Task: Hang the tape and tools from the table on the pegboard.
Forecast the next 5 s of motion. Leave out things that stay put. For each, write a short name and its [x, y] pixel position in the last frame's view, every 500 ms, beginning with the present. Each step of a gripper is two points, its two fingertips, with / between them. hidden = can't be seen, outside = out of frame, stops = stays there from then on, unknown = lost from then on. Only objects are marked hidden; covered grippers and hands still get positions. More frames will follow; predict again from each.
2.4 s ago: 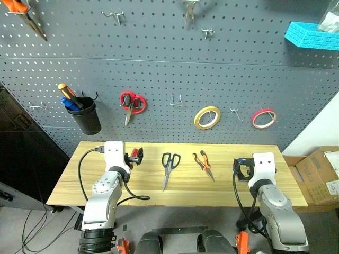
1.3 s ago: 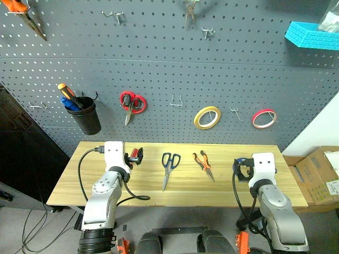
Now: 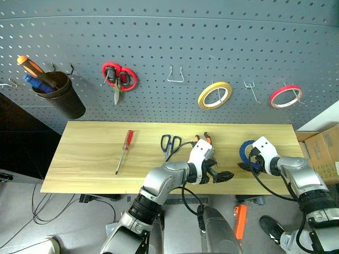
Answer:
blue tape roll: [252, 154] [255, 152] [257, 151] [261, 141] [251, 111] [248, 112] [240, 114] [235, 114] [234, 113] [229, 109] [244, 106]
orange-handled pliers: [207, 149] [207, 150] [206, 151] [204, 156] [202, 161] [201, 161] [201, 161] [201, 161] [202, 162] [201, 157] [208, 154]
blue-handled scissors: [169, 151] [169, 152] [168, 155] [168, 160] [168, 166] [167, 167] [166, 167] [166, 167] [167, 167] [166, 163] [171, 156]
red-handled screwdriver: [125, 149] [125, 150] [125, 152] [127, 157] [127, 164] [126, 165] [126, 165] [126, 165] [126, 165] [124, 161] [129, 154]
left gripper: [217, 162]/[234, 175] [212, 154]/[230, 167] [207, 144]/[225, 156] [202, 129]/[220, 141] [202, 113]/[221, 122] [205, 111]/[224, 119] [205, 110]/[224, 119] [208, 111]/[227, 119] [206, 112]/[226, 120] [179, 144]/[198, 151] [170, 160]/[188, 166]
right gripper: [237, 164]/[252, 151] [239, 165]/[250, 155] [241, 163]/[248, 157] [243, 153]/[248, 149] [232, 125]/[238, 120] [231, 123]/[237, 118] [226, 126]/[232, 120] [224, 126]/[230, 119] [221, 134]/[239, 128] [207, 157]/[222, 147] [202, 155]/[216, 147]

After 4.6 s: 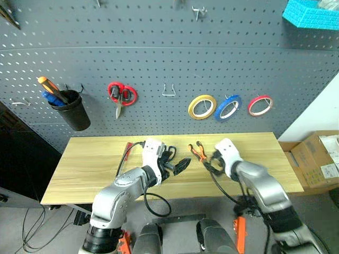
blue tape roll: [228, 108] [248, 105] [251, 104] [253, 103] [249, 107] [246, 113] [243, 119] stops
orange-handled pliers: [201, 156] [210, 154] [210, 153] [210, 152] [201, 135] [190, 114] [182, 83] [185, 66] [189, 75] [192, 92] [194, 96]
blue-handled scissors: [166, 161] [173, 155] [172, 154] [172, 153] [172, 156] [172, 161] [175, 165] stops
red-handled screwdriver: [124, 160] [130, 152] [129, 151] [129, 150] [131, 153] [134, 156] [138, 160] stops
left gripper: [173, 152]/[191, 159] [169, 162]/[187, 168] [169, 160]/[187, 165] [169, 157]/[187, 162] [163, 139]/[184, 145] [154, 118]/[179, 125] [147, 110]/[172, 114] [144, 100]/[167, 102] [144, 99]/[167, 101] [144, 100]/[167, 102] [145, 102]/[169, 104]
right gripper: [203, 162]/[218, 151] [202, 153]/[215, 146] [205, 154]/[214, 148] [208, 154]/[213, 150] [198, 141]/[206, 136] [186, 124]/[196, 118] [176, 93]/[188, 87] [179, 76]/[188, 75] [181, 86]/[190, 84] [181, 104]/[191, 102] [183, 112]/[203, 106]

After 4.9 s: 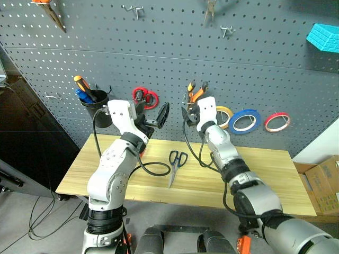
blue tape roll: [244, 122] [242, 120] [237, 113] [236, 108] [238, 106] [238, 105] [239, 107] [241, 111] [244, 116] stops
orange-handled pliers: [195, 96] [191, 96] [185, 89] [182, 84] [182, 82] [183, 81] [184, 83] [187, 86] [193, 90] stops
blue-handled scissors: [176, 166] [173, 166] [169, 162] [167, 159] [167, 158] [164, 152] [148, 125] [133, 110] [124, 106] [128, 103] [136, 106]
red-handled screwdriver: [139, 161] [136, 162] [129, 160] [126, 158] [125, 156] [124, 156] hidden hidden [133, 158] stops
left gripper: [145, 100]/[168, 103] [147, 108]/[169, 112] [148, 149]/[169, 150] [151, 165]/[168, 167] [156, 168]/[166, 169] [157, 165]/[162, 166] [144, 144]/[150, 144] [132, 134]/[139, 134] [125, 130]/[132, 131] [129, 126]/[135, 127] [136, 129]/[142, 129]
right gripper: [182, 107]/[202, 102] [188, 132]/[210, 121] [191, 153]/[203, 133] [193, 163]/[200, 138] [194, 167]/[199, 142] [194, 166]/[199, 140] [188, 146]/[202, 126] [184, 133]/[202, 115] [181, 130]/[199, 111] [182, 128]/[200, 110] [185, 127]/[203, 110]

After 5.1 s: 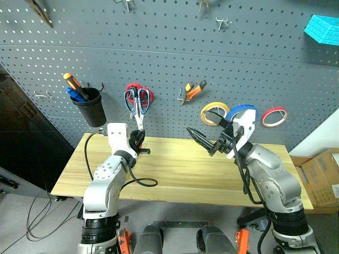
blue tape roll: [243, 117] [241, 116] [242, 114] [245, 110] [243, 102] [241, 101] [244, 108] [246, 117] [249, 121] [244, 119] [239, 117]
orange-handled pliers: [192, 92] [191, 92] [190, 89] [191, 84] [185, 76] [184, 76] [189, 82] [194, 91] [199, 95] [194, 95] [188, 94]
blue-handled scissors: [138, 107] [133, 107] [132, 104] [132, 98] [123, 93] [119, 93] [129, 96] [137, 102] [145, 104] [136, 104] [135, 107]
red-handled screwdriver: [134, 159] [133, 159] [132, 157] [132, 155] [130, 153] [129, 150] [123, 141] [111, 118] [63, 49] [88, 59] [77, 86]
left gripper: [138, 130]/[143, 130] [125, 123]/[147, 124] [116, 140]/[138, 141] [113, 147]/[133, 148] [120, 149]/[137, 150] [126, 149]/[131, 150] [122, 138]/[127, 139] [109, 116]/[115, 116] [60, 47]/[67, 46] [85, 59]/[91, 58] [75, 85]/[81, 84]
right gripper: [186, 127]/[204, 111] [187, 126]/[205, 110] [175, 143]/[190, 124] [168, 158]/[179, 137] [176, 157]/[187, 137] [180, 153]/[192, 134] [180, 145]/[195, 127] [167, 137]/[183, 119] [165, 119]/[182, 103] [159, 103]/[179, 88] [165, 106]/[185, 92]

